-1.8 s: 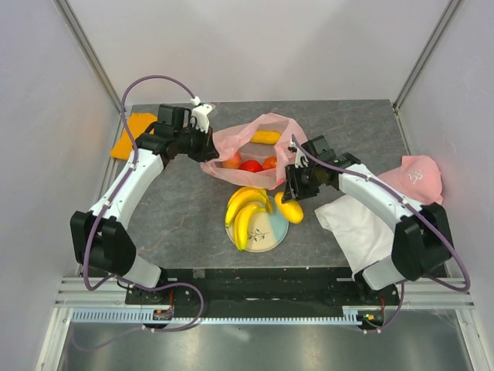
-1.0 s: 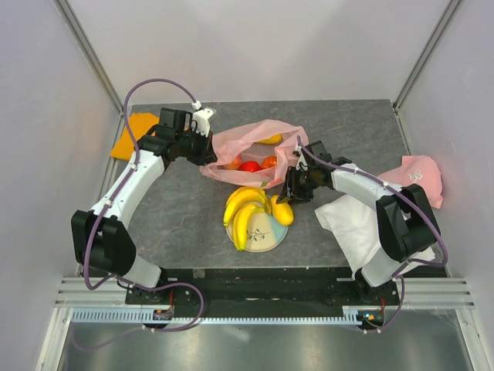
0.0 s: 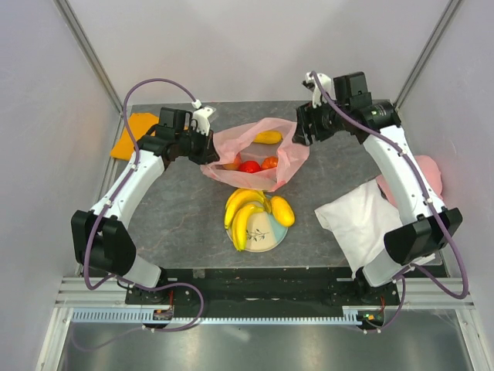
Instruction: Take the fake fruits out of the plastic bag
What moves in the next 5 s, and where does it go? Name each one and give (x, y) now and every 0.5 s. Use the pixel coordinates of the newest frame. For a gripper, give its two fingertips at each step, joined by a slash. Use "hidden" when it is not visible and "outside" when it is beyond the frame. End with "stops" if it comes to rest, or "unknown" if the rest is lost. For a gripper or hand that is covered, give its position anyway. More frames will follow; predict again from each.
pink plastic bag: (257, 155) (257, 155) (256, 154) (256, 148) (262, 145) (264, 146) (281, 150) (283, 153) (281, 154) (279, 152) (284, 147)
yellow corn cob: (266, 137) (266, 137) (267, 137) (267, 132) (266, 131) hidden (293, 144) (293, 144) (293, 142) (292, 140) (291, 137)
peach: (232, 161) (232, 161) (232, 160) (234, 159) (235, 161) hidden (257, 151) stops
red tomato: (249, 170) (250, 169) (251, 168) (254, 163) (255, 163) hidden (274, 165) stops
small orange pumpkin: (271, 165) (271, 165) (272, 163) (274, 157) (275, 156) (275, 156) (292, 166) (294, 167) (293, 165) stops
robot's left gripper: (219, 158)/(219, 158) (220, 155)/(220, 155) (221, 156)/(221, 156) (222, 154)/(222, 154) (221, 153)/(221, 153) (222, 149)/(222, 149) (231, 141)/(231, 141) (241, 142)/(241, 142) (242, 141)/(242, 141) (242, 142)/(242, 142) (243, 135)/(243, 135)
robot's right gripper: (293, 140)/(307, 133) (260, 150)/(270, 141) (268, 143)/(280, 135) (270, 135)/(274, 132) (282, 136)/(283, 135) (296, 153)/(301, 149) (315, 165)/(322, 160) (287, 154)/(293, 147) (286, 143)/(294, 132) (292, 147)/(298, 139) (290, 141)/(297, 131)

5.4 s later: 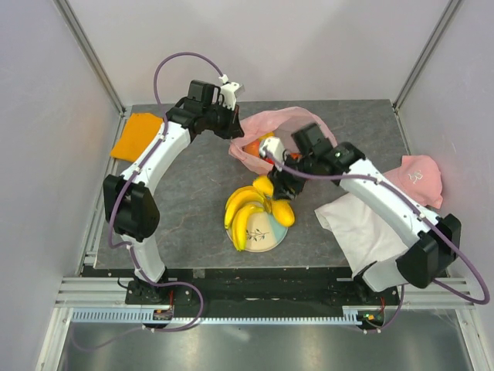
pink plastic bag: (283, 144) (286, 141) (286, 143) (286, 144) (287, 146) (289, 148) (287, 148) (287, 148) (286, 147) (282, 150) (277, 156)
yellow corn cob: (272, 190) (269, 228) (265, 232) (259, 237) (259, 238) (258, 238) (258, 239) (255, 238) stops
peach: (253, 149) (253, 149) (253, 150) (252, 151) (253, 151) (253, 153) (251, 156) (250, 157) (250, 158) (251, 162) (252, 164)
red tomato: (272, 162) (272, 162) (272, 162) (272, 162) (272, 163) (272, 164) hidden hidden (272, 169) stops
robot's left gripper: (244, 134)/(244, 134) (239, 133)/(239, 133) (237, 136)/(237, 136) (238, 137)/(238, 137) (241, 139)/(241, 139) (247, 142)/(247, 142) (243, 142)/(243, 142) (243, 143)/(243, 143) (243, 143)/(243, 143) (242, 153)/(242, 153) (235, 167)/(235, 167)
robot's right gripper: (274, 197)/(278, 186) (268, 237)/(275, 231) (258, 238)/(268, 236) (250, 241)/(268, 238) (251, 225)/(267, 216) (282, 250)/(282, 250) (274, 252)/(274, 252) (265, 249)/(265, 249) (264, 245)/(264, 245) (278, 159)/(278, 159) (299, 183)/(299, 183)

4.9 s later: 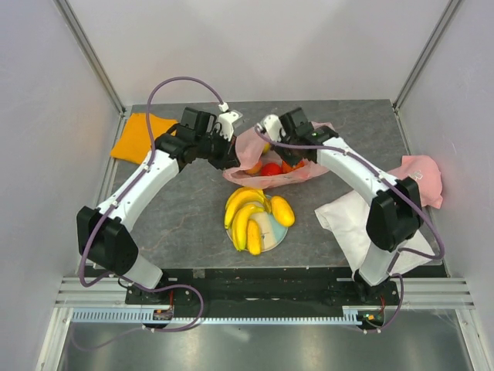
pink plastic bag: (278, 155) (274, 156) (270, 160) (268, 163) (266, 163) (266, 161) (271, 156) (275, 151) (279, 148) stops
peach: (252, 165) (252, 163) (250, 161) (250, 160) (249, 160) (254, 152) (269, 134) hidden hidden hidden hidden
robot's left gripper: (240, 164)/(240, 164) (228, 172)/(228, 172) (225, 163)/(225, 163) (226, 157)/(226, 157) (231, 156)/(231, 156) (232, 156)/(232, 156) (236, 143)/(236, 143) (235, 141)/(235, 141) (231, 145)/(231, 145) stops
robot's right gripper: (287, 159)/(287, 159) (296, 175)/(298, 172) (271, 158)/(281, 149) (256, 162)/(267, 155) (243, 163)/(260, 156) (249, 159)/(258, 154) (272, 152)/(282, 144) (272, 242)/(271, 223) (270, 229)/(270, 212) stops

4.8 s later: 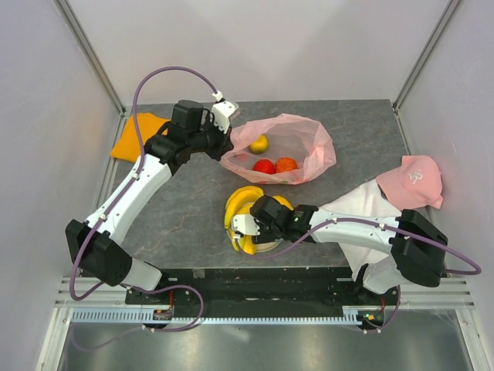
pink plastic bag: (279, 149) (280, 150) (279, 151) (276, 155) (269, 157) (263, 157) (264, 156) (264, 156) (268, 156) (270, 153) (272, 152)
red tomato: (264, 168) (264, 168) hidden (263, 171) (263, 170) (262, 169) (263, 169) (267, 169) (273, 161) (261, 203) (259, 220)
robot's left gripper: (233, 146)/(233, 146) (235, 147)/(235, 147) (237, 146)/(237, 146) (239, 153)/(239, 153) (228, 173)/(228, 173) (225, 176)/(225, 176) (226, 173)/(226, 173) (226, 172)/(226, 172) (228, 164)/(228, 164) (228, 160)/(228, 160) (227, 160)/(227, 160)
robot's right gripper: (270, 231)/(269, 214) (270, 234)/(268, 212) (269, 218)/(269, 191) (267, 167)/(274, 154) (267, 162)/(281, 147) (258, 160)/(272, 148) (256, 170)/(269, 160) (260, 173)/(269, 165) (268, 162)/(276, 150) (251, 221)/(253, 207) (253, 223)/(256, 209)

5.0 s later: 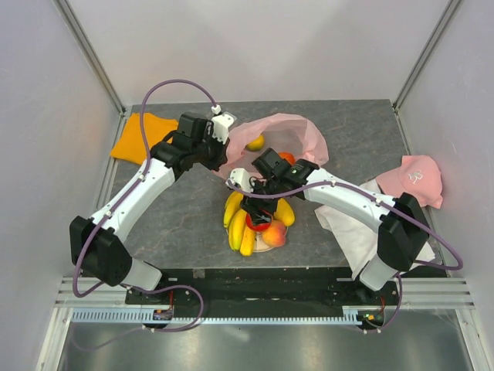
peach: (274, 233) (287, 243) (307, 255) (307, 255) (307, 255) (307, 254) (291, 239) (273, 240) (264, 241) stops
robot's right gripper: (253, 223)/(256, 209) (255, 224)/(258, 210) (255, 227)/(261, 205) (294, 229)/(302, 202) (308, 255)/(311, 232) (307, 263)/(307, 239) (297, 247)/(297, 234) (270, 242)/(269, 228) (265, 244)/(264, 229) stops

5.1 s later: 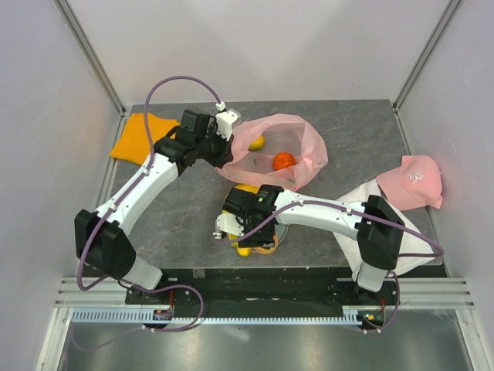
small orange pumpkin: (284, 161) (284, 161) (284, 161) (284, 161) (284, 161) (282, 154) (272, 153) (258, 184) (255, 195) (258, 198) (259, 199)
robot's left gripper: (233, 158)/(233, 158) (233, 158)/(233, 158) (233, 155)/(233, 155) (237, 160)/(237, 160) (236, 172)/(236, 172) (237, 174)/(237, 174) (241, 162)/(241, 162) (237, 153)/(237, 153) (233, 154)/(233, 154) (236, 155)/(236, 155) (237, 152)/(237, 152)
robot's right gripper: (266, 246)/(265, 231) (268, 248)/(265, 222) (272, 223)/(275, 196) (274, 167)/(283, 155) (276, 163)/(293, 150) (278, 161)/(288, 153) (266, 177)/(272, 162) (255, 204)/(259, 190) (254, 205)/(259, 187) (256, 209)/(263, 189) (257, 210)/(265, 190)

